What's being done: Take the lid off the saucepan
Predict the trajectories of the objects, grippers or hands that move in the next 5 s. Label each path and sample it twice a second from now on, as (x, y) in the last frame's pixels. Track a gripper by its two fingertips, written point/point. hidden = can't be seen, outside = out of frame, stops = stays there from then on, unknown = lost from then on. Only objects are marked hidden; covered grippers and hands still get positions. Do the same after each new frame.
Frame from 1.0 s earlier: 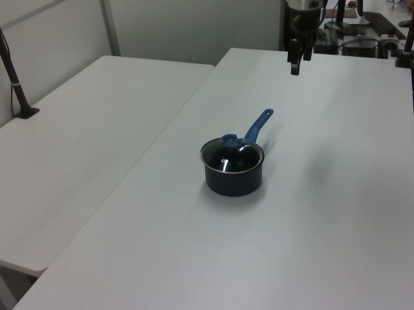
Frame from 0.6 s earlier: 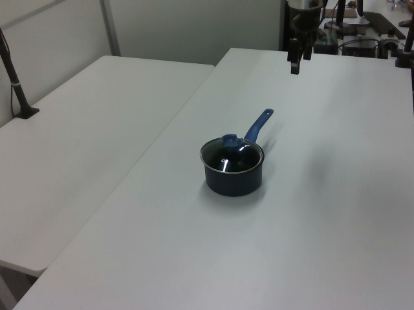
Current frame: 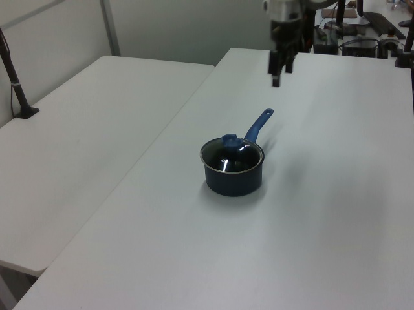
glass lid with blue knob: (232, 154) (232, 154) (232, 154) (231, 154) (227, 155) (235, 141) (271, 131) (292, 133) (293, 131) (293, 123) (297, 115)
dark saucepan with blue handle: (235, 163) (235, 163) (235, 163) (235, 163) (235, 163) (235, 163) (235, 163) (234, 153) (230, 150) stops
gripper: (287, 74)/(275, 87) (238, 120)/(220, 134) (235, 128)/(217, 141) (234, 134)/(218, 146) (233, 145)/(222, 154) (240, 130)/(230, 140) (274, 118)/(268, 130) (297, 122)/(292, 133) (296, 120)/(291, 131) (296, 108)/(290, 119) (306, 98)/(300, 109)

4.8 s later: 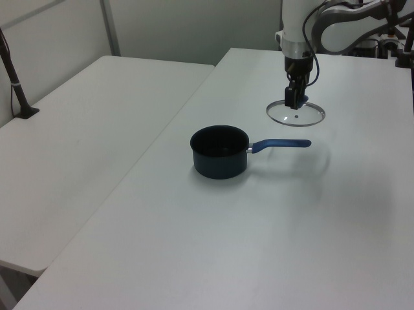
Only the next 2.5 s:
glass lid with blue knob: (296, 112) (300, 120) (302, 126) (301, 129) stops
gripper: (300, 100)/(295, 110) (305, 108)/(299, 119) (305, 115)/(300, 126) (304, 118)/(299, 128) (297, 102)/(287, 119) (305, 63)/(291, 77)

